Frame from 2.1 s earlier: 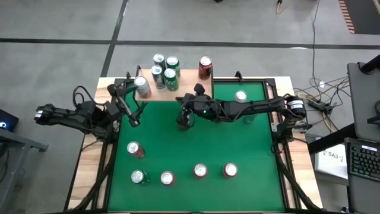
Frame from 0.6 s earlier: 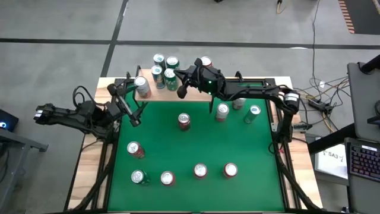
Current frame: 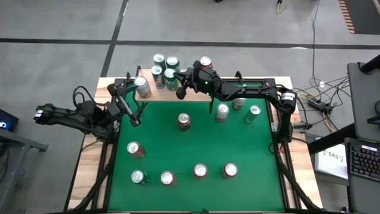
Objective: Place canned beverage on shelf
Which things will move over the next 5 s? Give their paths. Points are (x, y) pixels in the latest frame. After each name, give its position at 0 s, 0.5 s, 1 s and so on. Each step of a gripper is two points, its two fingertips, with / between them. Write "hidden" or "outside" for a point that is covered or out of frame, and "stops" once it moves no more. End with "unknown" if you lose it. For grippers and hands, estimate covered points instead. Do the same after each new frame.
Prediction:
robot's left gripper: (139, 87)/(148, 101) (139, 87)/(148, 101) (139, 87)/(148, 101) (138, 87)/(148, 101) (139, 87)/(148, 101) (139, 87)/(148, 101) (139, 87)/(149, 101) (139, 87)/(149, 101) (139, 87)/(148, 101) (139, 87)/(148, 101) (155, 101)/(160, 116)
robot's right gripper: (173, 73)/(173, 73) (175, 73)/(175, 73) (175, 71)/(175, 71) (174, 73)/(174, 73) (173, 73)/(173, 73) (174, 74)/(174, 74) (170, 73)/(170, 73) (171, 73)/(171, 73) (172, 74)/(172, 74) (174, 83)/(174, 83) (202, 107)/(202, 107)

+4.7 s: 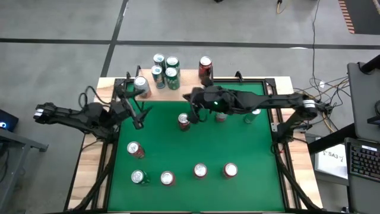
silver and red can: (222, 112) hidden (222, 112) (222, 112) (222, 112) (222, 112) (222, 112) (222, 112) (222, 113) (223, 113) (204, 118)
robot's left gripper: (145, 90)/(152, 105) (159, 104)/(164, 120) (161, 108)/(165, 123) (146, 91)/(152, 106) (144, 88)/(152, 103) (146, 88)/(155, 103) (148, 89)/(156, 103) (148, 89)/(156, 103) (148, 89)/(156, 103) (150, 91)/(158, 106) (169, 106)/(175, 121)
robot's right gripper: (183, 96)/(183, 96) (214, 109)/(214, 109) (230, 106)/(230, 106) (225, 104)/(227, 103) (223, 103)/(231, 94) (218, 113)/(226, 104) (218, 113)/(225, 105) (219, 114)/(227, 105) (219, 114)/(226, 106) (219, 116)/(226, 108) (208, 124)/(213, 115)

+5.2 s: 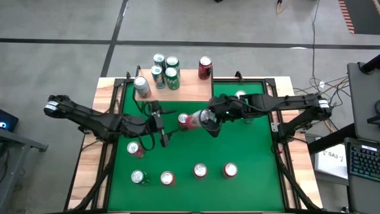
silver and red can: (197, 119) (190, 118) (187, 117) (187, 115) (183, 112) (170, 108) (173, 108) (173, 107) (178, 99) (187, 86) (191, 84)
robot's left gripper: (177, 111)/(181, 126) (185, 113)/(189, 127) (184, 110)/(189, 123) (185, 111)/(190, 122) (180, 106)/(187, 118) (166, 102)/(174, 114) (169, 101)/(177, 113) (168, 101)/(178, 114) (168, 100)/(178, 114) (167, 99)/(178, 113) (159, 94)/(170, 109)
robot's right gripper: (201, 122)/(206, 113) (193, 121)/(197, 110) (192, 121)/(195, 110) (190, 121)/(194, 107) (198, 111)/(201, 94) (190, 115)/(193, 98) (170, 115)/(175, 99) (168, 111)/(173, 98) (172, 104)/(177, 91) (181, 87)/(187, 75) (186, 87)/(191, 77)

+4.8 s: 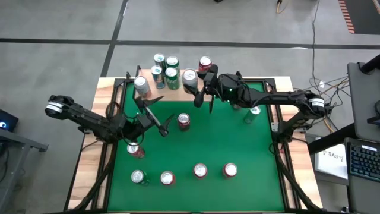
robot's left gripper: (164, 96)/(175, 111) (155, 95)/(164, 111) (150, 96)/(157, 112) (149, 95)/(156, 111) stops
robot's right gripper: (185, 84)/(190, 73) (186, 90)/(192, 81) (182, 88)/(188, 79) (183, 88)/(189, 79) (183, 89)/(190, 81) (183, 89)/(192, 79) (185, 84)/(194, 74) (186, 83)/(191, 77) (187, 79)/(187, 79) (185, 82)/(185, 82) (185, 85)/(185, 85)

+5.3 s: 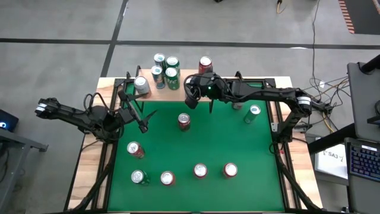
robot's right gripper: (186, 85)/(186, 85) (184, 79)/(184, 79) (183, 82)/(183, 82) (183, 84)/(183, 84) (183, 86)/(183, 86) (187, 88)/(187, 88) (191, 99)/(191, 99) (191, 95)/(191, 95) (193, 92)/(193, 92) (194, 89)/(194, 89) (189, 92)/(189, 92)

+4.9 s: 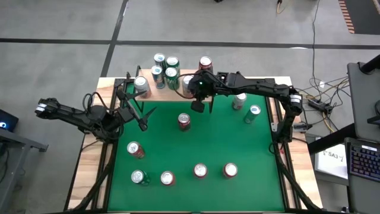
silver and red can: (188, 86) (188, 84) (188, 82) (188, 80) (188, 79) (188, 78) (188, 77) stops
robot's right gripper: (191, 93)/(191, 93) (188, 89)/(188, 89) (187, 85)/(187, 85) (186, 82)/(186, 82) (186, 81)/(186, 81) (186, 79)/(186, 79) (186, 76)/(186, 76) (188, 83)/(188, 83) (188, 80)/(188, 80) (186, 80)/(186, 80) (185, 82)/(185, 82)

